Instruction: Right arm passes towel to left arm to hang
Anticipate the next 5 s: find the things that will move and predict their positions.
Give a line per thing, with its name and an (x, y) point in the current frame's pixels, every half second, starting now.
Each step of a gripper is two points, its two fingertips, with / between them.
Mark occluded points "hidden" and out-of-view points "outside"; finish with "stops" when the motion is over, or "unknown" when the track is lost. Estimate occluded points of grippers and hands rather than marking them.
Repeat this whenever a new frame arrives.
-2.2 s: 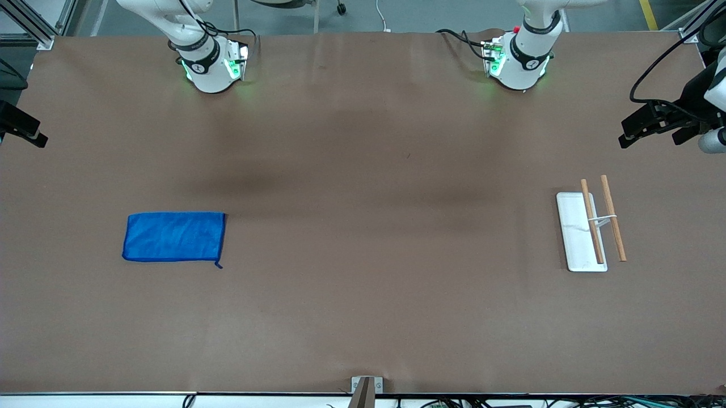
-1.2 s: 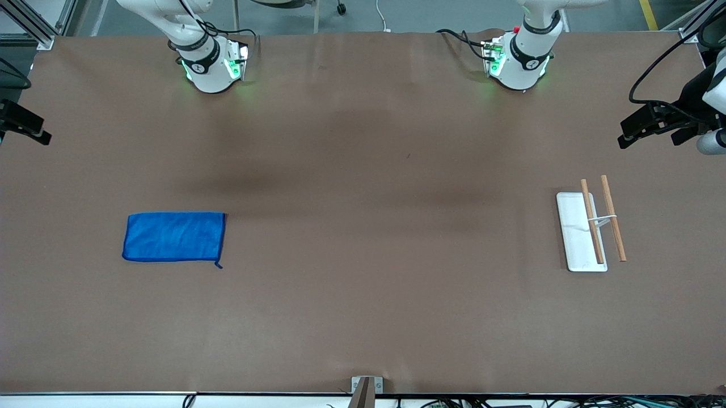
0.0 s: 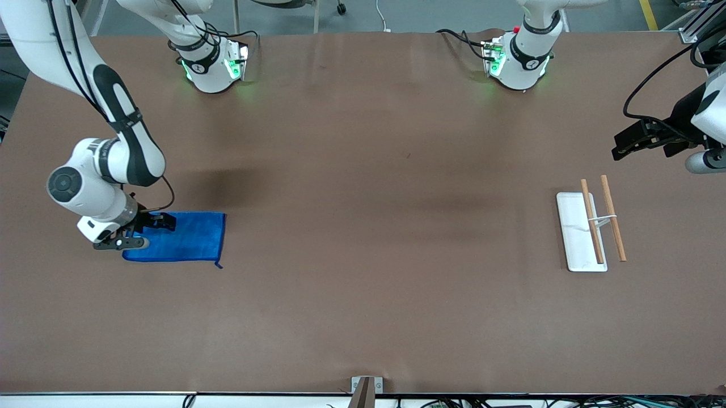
blue towel: (174, 237) (174, 237) (175, 236) (177, 232) (186, 221) (275, 207) (352, 190) (382, 174) (392, 163) stops
robot's left gripper: (616, 156)/(664, 152) (617, 155)/(666, 151) (623, 156)/(672, 152) (620, 155)/(668, 153) (625, 155)/(674, 154) (625, 155)/(674, 154) (619, 159)/(666, 158) (591, 157)/(632, 161) (568, 144)/(592, 156) (576, 121)/(571, 139) (529, 129)/(520, 147)
robot's right gripper: (140, 229)/(170, 227) (149, 233)/(176, 231) (162, 234)/(169, 234) (158, 227)/(159, 227) (168, 218)/(170, 218) (267, 199)/(269, 199) (347, 182)/(348, 181) (377, 164)/(378, 163) (389, 151)/(390, 150) stops

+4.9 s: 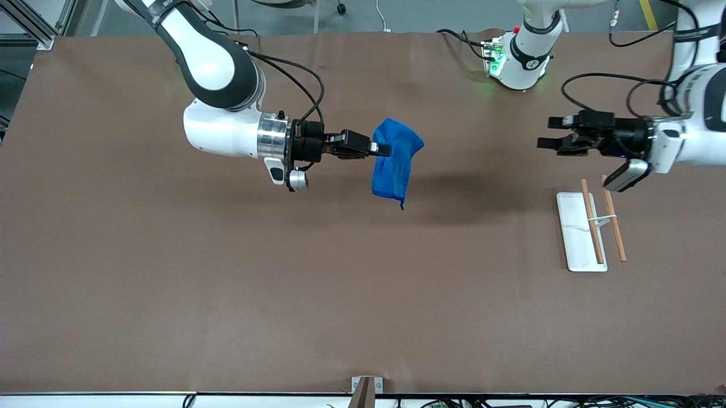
blue towel: (395, 159) (395, 160) (395, 160) (395, 160) (395, 160) (397, 161) (398, 168) (412, 198) (461, 217) (532, 216) (592, 199)
robot's left gripper: (546, 123)/(536, 141) (481, 144)/(474, 160) (440, 146)/(438, 161) (420, 158)/(419, 170) (409, 169)/(409, 177) (410, 183)/(410, 185) (412, 186)/(412, 186) (414, 188)/(414, 188) (463, 202)/(463, 202) (553, 192)/(554, 192) (653, 172)/(653, 172)
robot's right gripper: (390, 151)/(391, 150) (390, 151)/(391, 151) (390, 152)/(391, 151) (390, 152)/(391, 151) (390, 152)/(391, 151) (390, 152)/(390, 151) (389, 153)/(390, 152) (360, 176)/(368, 167) (286, 221)/(303, 211) (210, 242)/(236, 238) (118, 210)/(149, 218)

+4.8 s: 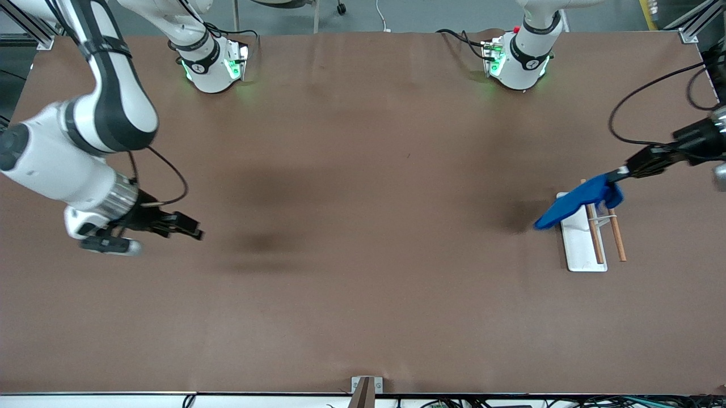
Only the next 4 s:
blue towel: (582, 199) (603, 198) (619, 197) (598, 199) (590, 199) stops
robot's left gripper: (613, 178)/(613, 178) (684, 165)/(684, 165) (692, 185)/(692, 185) (680, 209)/(683, 207) (685, 230)/(708, 219) (679, 210)/(715, 205) (659, 151)/(703, 149) (648, 148)/(698, 146) (648, 149)/(697, 145)
robot's right gripper: (165, 233)/(196, 235) (76, 183)/(111, 191) outside/(36, 141) outside/(32, 141) stops

